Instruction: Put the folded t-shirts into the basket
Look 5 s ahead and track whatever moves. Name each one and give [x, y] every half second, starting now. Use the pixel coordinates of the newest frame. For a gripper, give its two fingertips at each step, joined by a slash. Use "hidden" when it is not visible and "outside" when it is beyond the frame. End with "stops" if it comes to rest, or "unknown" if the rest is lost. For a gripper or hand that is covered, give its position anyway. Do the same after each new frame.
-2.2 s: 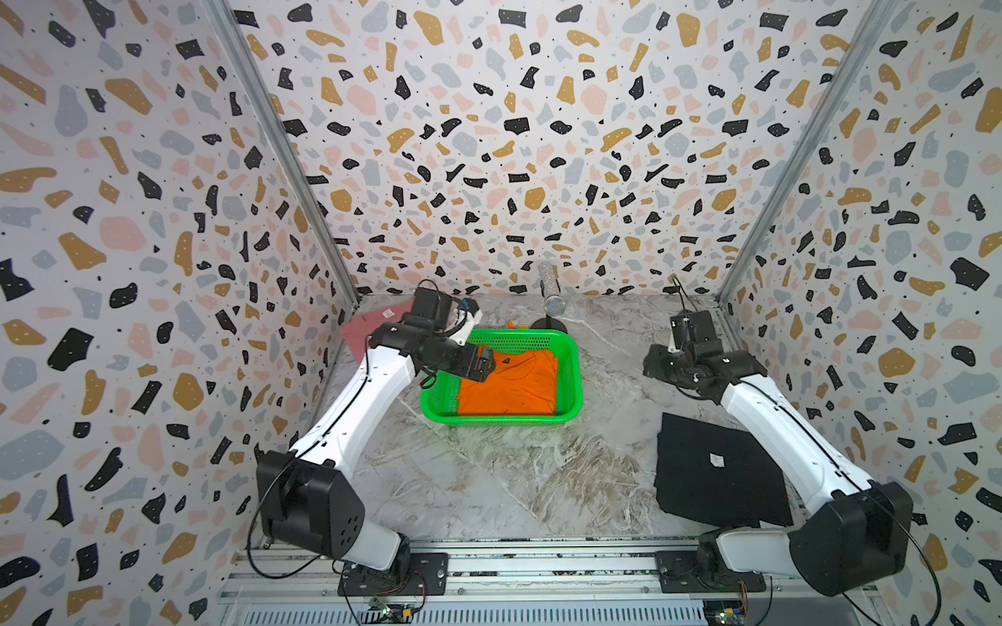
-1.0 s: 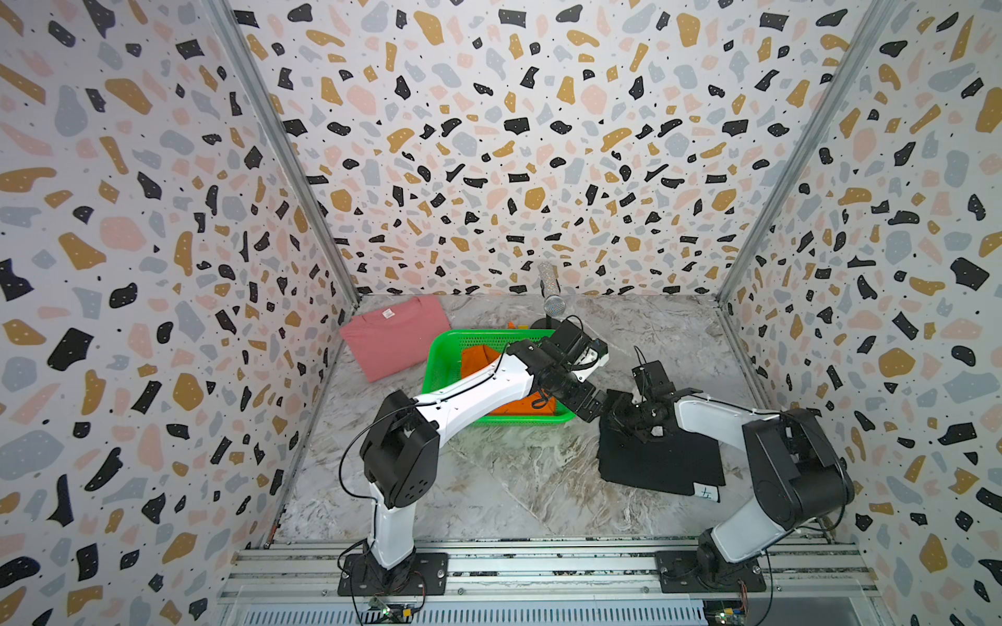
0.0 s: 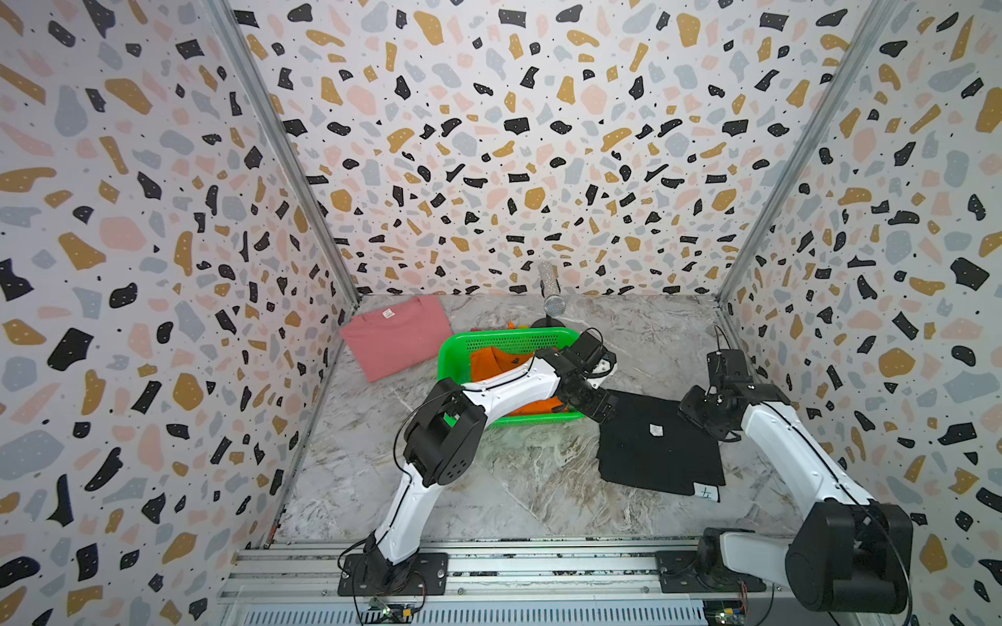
green plastic basket: [515, 376] [518, 376] [496, 369] [487, 371] [485, 371] [484, 369] [475, 368] [465, 366] [458, 367] [452, 367] [448, 368]
orange folded t-shirt: [518, 382] [520, 382] [499, 376] [490, 376] [490, 376] [488, 376] [481, 374] [474, 373] [467, 372] [460, 371] [456, 371]
black folded t-shirt: [661, 444] [661, 444] [661, 444] [632, 437] [622, 437] stops
left gripper: [603, 419]/[612, 408] [587, 434]/[596, 423] [556, 427]/[565, 415] [551, 410]/[561, 394] [582, 404]/[593, 390] [601, 415]/[611, 402] [596, 418]/[606, 405] [591, 420]/[602, 408] [585, 416]/[595, 404] [578, 410]/[587, 399] [571, 407]/[578, 397]
right gripper: [679, 415]/[686, 399] [672, 424]/[676, 408] [645, 434]/[647, 418] [617, 429]/[620, 415] [625, 407]/[629, 391] [675, 405]/[679, 390] [674, 405]/[679, 389] [673, 405]/[678, 388] [670, 405]/[675, 389] [666, 404]/[671, 389] [665, 409]/[669, 396]

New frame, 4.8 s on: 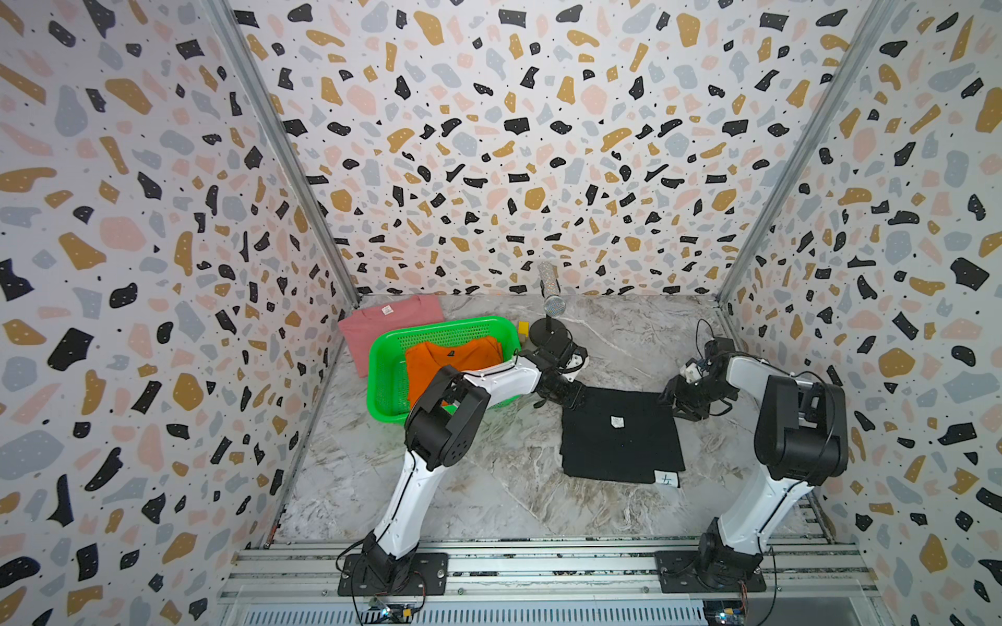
black folded t-shirt: [622, 437] [621, 438] [618, 430] [591, 410] [536, 390] [499, 382] [467, 376] [449, 372] stops
left gripper: [575, 407]/[582, 396] [569, 407]/[575, 399] [565, 401]/[570, 395] [536, 388]/[540, 381] [476, 375]/[478, 369] [440, 365]/[441, 358] [411, 355]/[411, 349] [395, 350]/[395, 344] [401, 354]/[402, 348] [405, 358]/[406, 349] [398, 350]/[399, 337]
right gripper: [664, 404]/[669, 390] [667, 410]/[670, 400] [671, 405]/[672, 398] [651, 391]/[652, 384] [599, 368]/[599, 361] [558, 354]/[558, 347] [521, 342]/[521, 336] [501, 339]/[501, 333] [503, 342]/[503, 336] [503, 344]/[501, 335] [515, 352]/[513, 339]

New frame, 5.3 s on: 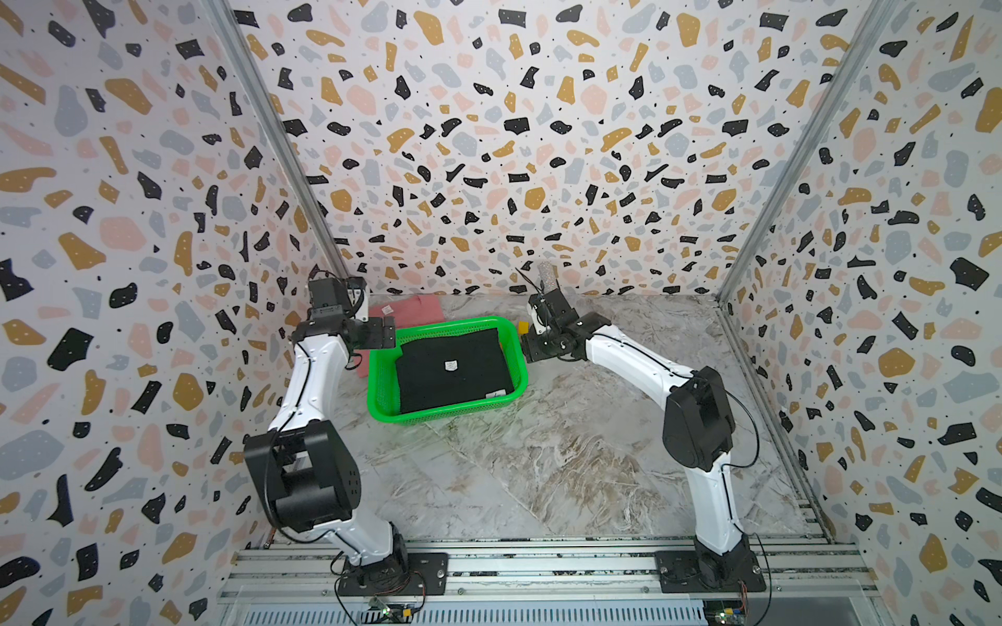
green plastic basket: [448, 368] [449, 368] [461, 382] [494, 405] [546, 415] [586, 407] stops
black folded t-shirt: [454, 369] [454, 369] [465, 384] [497, 408] [547, 418] [586, 412] stops
pink folded t-shirt: [396, 333] [396, 333] [396, 333] [396, 333] [396, 333] [396, 334] [396, 345] [391, 377] [390, 386] stops
left gripper: [393, 344]/[393, 329] [393, 354]/[392, 338] [394, 358]/[392, 340] [396, 355]/[394, 336] [402, 348]/[401, 330] [412, 349]/[411, 334] [413, 374]/[412, 358] [409, 416]/[412, 399] [393, 410]/[393, 391] [379, 399]/[376, 380] [379, 399]/[376, 380]
right gripper: [524, 358]/[521, 343] [520, 368]/[517, 353] [531, 381]/[527, 366] [566, 403]/[562, 389] [617, 424]/[614, 408] [647, 419]/[645, 400] [615, 385]/[611, 366] [538, 390]/[532, 376] [465, 403]/[454, 390] [446, 414]/[435, 401] [462, 429]/[451, 416]

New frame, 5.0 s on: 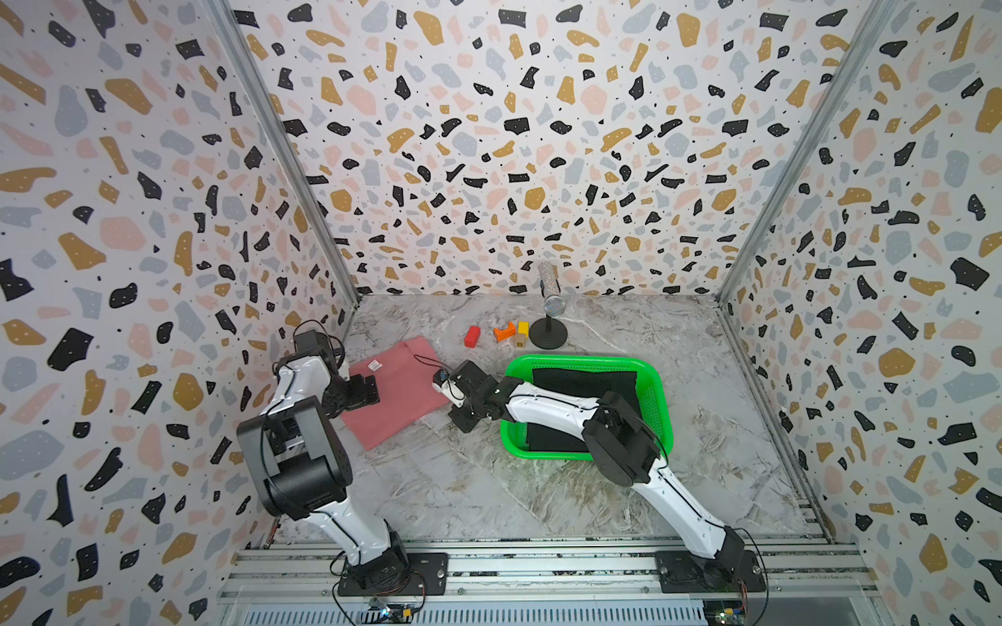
pink folded t-shirt: [393, 391] [393, 391] [391, 391] [413, 405] [434, 418] [438, 421] [441, 421] [444, 426] [445, 427] [445, 416] [445, 387]
left gripper: [379, 399]/[376, 380] [379, 396]/[376, 379] [379, 396]/[376, 379] [385, 395]/[380, 377] [390, 395]/[384, 376] [401, 391]/[395, 374] [404, 390]/[400, 380] [403, 392]/[401, 386] [405, 393]/[403, 389] [407, 384]/[406, 380] [409, 365]/[408, 361]
right gripper: [462, 429]/[451, 416] [465, 430]/[454, 418] [440, 416]/[429, 404] [457, 408]/[445, 395] [474, 399]/[460, 385] [489, 391]/[475, 378] [488, 383]/[478, 375] [479, 387]/[474, 382] [479, 390]/[474, 385] [479, 376]/[474, 372] [484, 351]/[481, 346]

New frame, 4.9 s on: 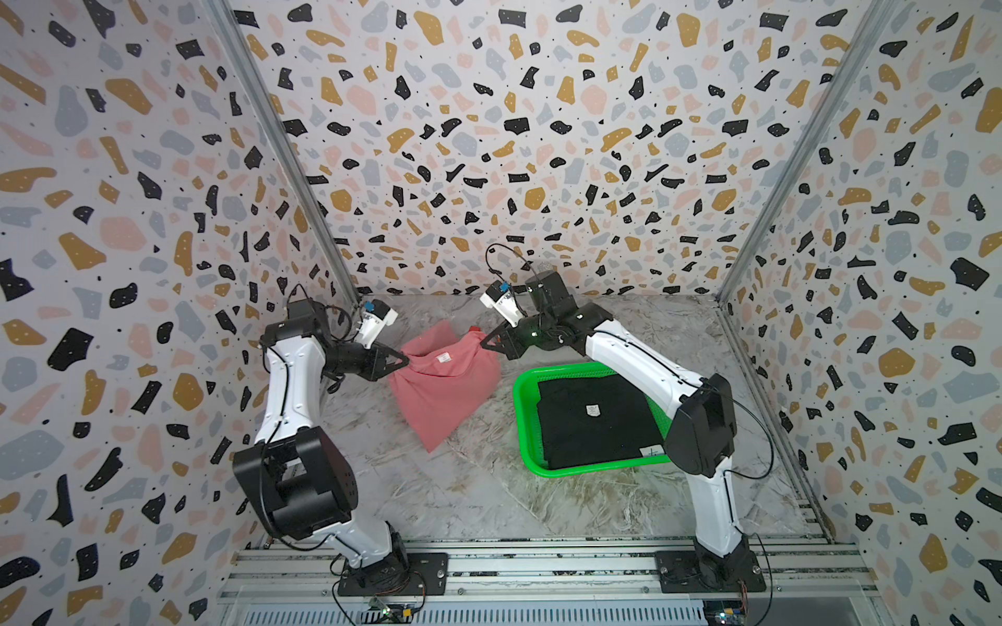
pink folded t-shirt: [445, 382] [444, 402] [433, 408] [429, 408] [431, 406] [433, 404] [434, 403] [434, 404] [431, 404] [427, 435] [426, 443]
left gripper: [409, 363]/[407, 358] [407, 376]/[405, 372] [385, 394]/[383, 388] [379, 403]/[376, 396] [382, 401]/[379, 394] [385, 399]/[382, 392] [389, 396]/[385, 387] [393, 393]/[387, 380] stops
right gripper: [484, 347]/[481, 343] [483, 363]/[479, 357] [475, 372]/[467, 364] [478, 364]/[469, 355] [474, 363]/[464, 353] [469, 361]/[460, 350] [470, 365]/[461, 354] [475, 380]/[464, 369] [476, 407]/[465, 395] [445, 469]/[439, 457] [466, 442]/[457, 432]

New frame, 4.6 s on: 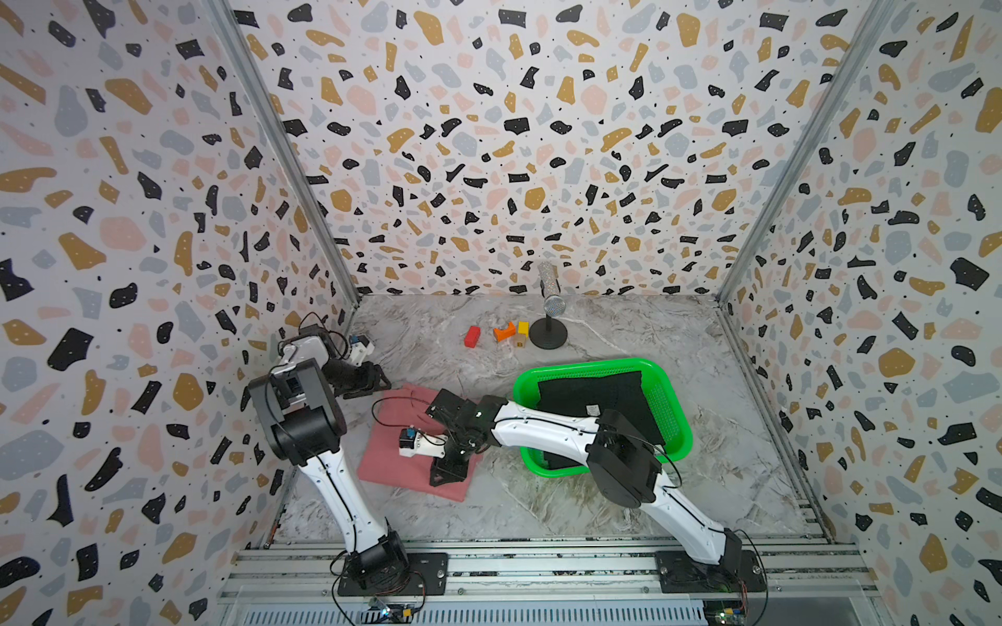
pink folded t-shirt: [426, 443] [426, 443] [426, 443] [426, 443] [427, 443] [428, 442] [429, 439] [437, 424] [473, 409] [546, 409] [600, 415]
left gripper: [391, 388]/[384, 374] [396, 390]/[388, 375] [398, 399]/[390, 381] [401, 405]/[393, 386] [406, 404]/[399, 387] [411, 403]/[406, 391] [412, 399]/[409, 393] [416, 386]/[412, 381] [446, 375]/[443, 369] [516, 383]/[513, 376] [567, 393]/[564, 387]
right gripper: [437, 484]/[432, 471] [474, 431]/[463, 422] [491, 421]/[481, 411] [490, 427]/[482, 414] [488, 426]/[482, 414] [488, 425]/[483, 417] [488, 421]/[484, 416] [489, 405]/[486, 400] [526, 391]/[523, 385] [604, 391]/[600, 384] [659, 394]/[654, 387]

